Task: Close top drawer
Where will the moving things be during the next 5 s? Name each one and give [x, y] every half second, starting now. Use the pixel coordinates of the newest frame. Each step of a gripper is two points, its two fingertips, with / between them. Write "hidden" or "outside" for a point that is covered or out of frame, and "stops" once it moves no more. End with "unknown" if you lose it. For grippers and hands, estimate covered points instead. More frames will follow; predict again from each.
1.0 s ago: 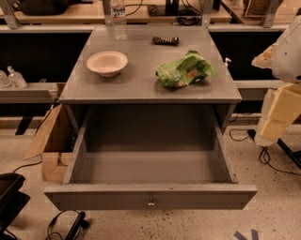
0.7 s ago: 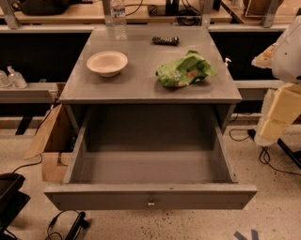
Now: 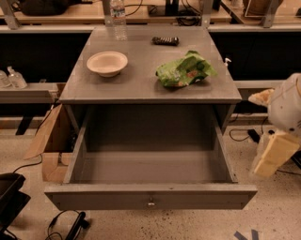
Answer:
gray wooden drawer: [150, 157] [150, 157] [150, 157] [150, 157] [150, 157] [150, 143] [150, 134] [150, 127] [150, 125] [150, 120] [150, 116]
white gripper with yellow fingers: [249, 98]/[256, 176] [238, 164]/[237, 206] [230, 213]/[230, 219] [211, 219]/[212, 225] [198, 209]/[198, 215] [198, 199]/[198, 204] [198, 184]/[198, 189] [196, 168]/[196, 173] [195, 162]/[195, 167] [194, 154]/[194, 158] [192, 145]/[193, 150]

